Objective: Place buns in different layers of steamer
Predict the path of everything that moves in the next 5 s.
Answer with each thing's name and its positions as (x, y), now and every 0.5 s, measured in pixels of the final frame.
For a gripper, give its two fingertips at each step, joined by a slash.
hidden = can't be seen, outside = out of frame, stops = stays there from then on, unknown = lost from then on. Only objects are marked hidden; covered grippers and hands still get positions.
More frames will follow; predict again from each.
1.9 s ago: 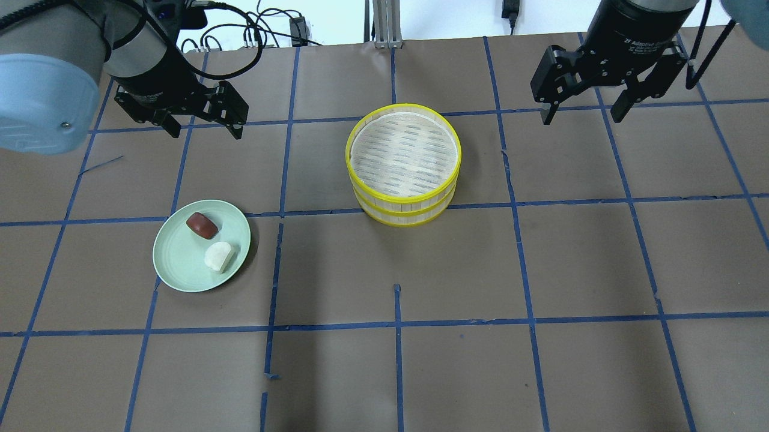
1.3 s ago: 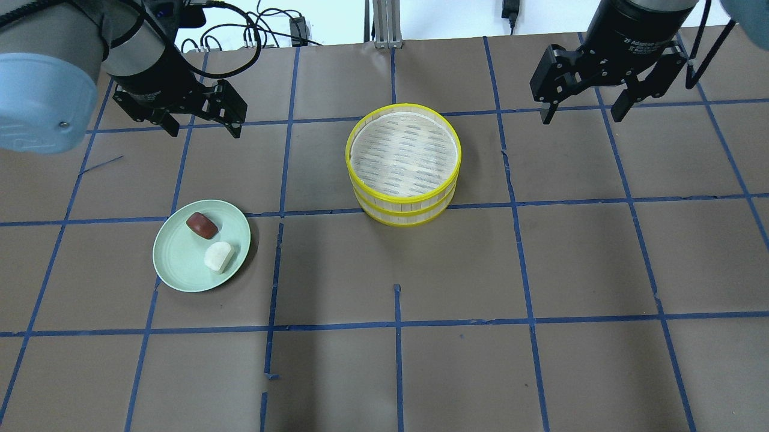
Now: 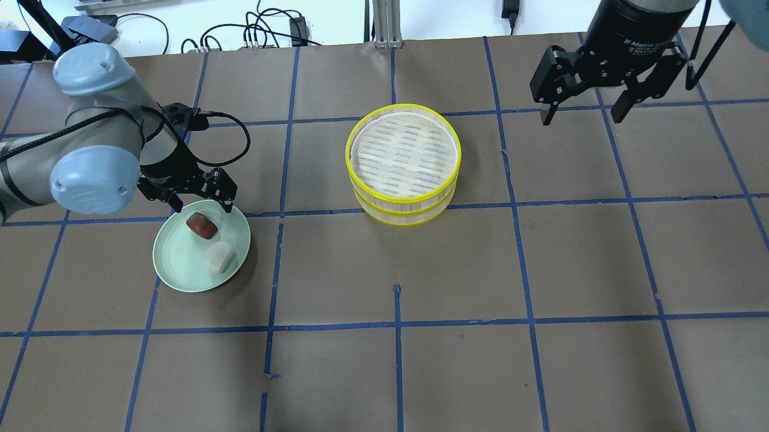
white bun: (219, 256) (219, 256) (219, 256) (219, 252) (219, 248) (199, 210) (202, 167) (258, 133) (339, 123) (377, 159) (382, 173)
yellow-rimmed steamer tray: (404, 158) (404, 158) (404, 158) (404, 158) (405, 158) (410, 157) (461, 146) (528, 139) (563, 144) stops
robot's left gripper: (183, 209)/(229, 209) (180, 220)/(225, 222) (187, 241)/(231, 242) (195, 260)/(237, 259) (207, 257)/(225, 256) (193, 206)/(197, 206) (190, 170)/(194, 170) (249, 133)/(253, 132) (355, 117)/(358, 115) (392, 147)/(409, 137) (380, 162)/(419, 140)
robot's right gripper: (546, 120)/(611, 118) (512, 108)/(570, 107) (437, 128)/(484, 130) (431, 150)/(472, 151) (448, 153)/(472, 152) (464, 152)/(470, 152) (503, 136)/(508, 135) (595, 124)/(600, 123) (622, 131)/(627, 130) stops

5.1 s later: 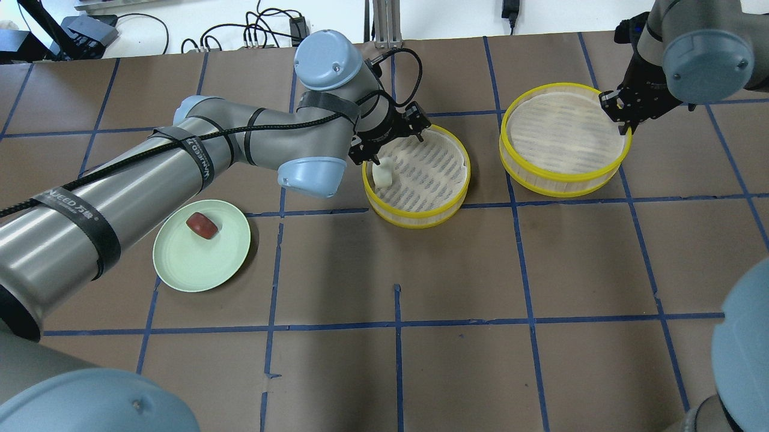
reddish-brown bun: (202, 224) (202, 224) (202, 224) (202, 224) (202, 224) (202, 225) (202, 222) (194, 207) (200, 181) (246, 148) (314, 126)
yellow-rimmed steamer tray: (565, 140) (520, 137) (476, 133) (433, 133) (414, 150) (415, 156) stops
robot's left gripper: (380, 160)/(419, 139) (360, 145)/(402, 131) (265, 124)/(311, 122) (195, 164)/(238, 167) (175, 201)/(216, 203) (182, 218)/(221, 220) (195, 224)/(219, 225) (186, 201)/(191, 201) (190, 181)/(193, 181) (230, 146)/(234, 146) (318, 120)/(322, 118)
robot's right gripper: (623, 130)/(628, 130) (609, 126)/(614, 126) (529, 126)/(534, 127) (474, 147)/(478, 148) (468, 154)/(472, 155) (470, 161)/(474, 162) (470, 167)/(474, 167) (461, 162)/(481, 166) (475, 119)/(526, 126) (524, 93)/(588, 98) (528, 110)/(594, 111)

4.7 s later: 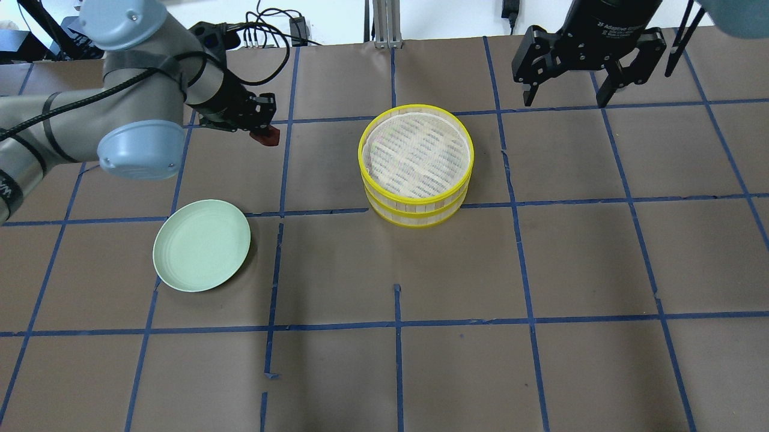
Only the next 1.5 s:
reddish-brown bun: (266, 134) (350, 120) (385, 131) (384, 139)
robot's left gripper: (262, 132)/(266, 132) (361, 111)/(365, 110) (377, 124)/(398, 113) (341, 121)/(385, 107)
robot's right gripper: (529, 101)/(595, 103) (527, 117)/(593, 117) stops

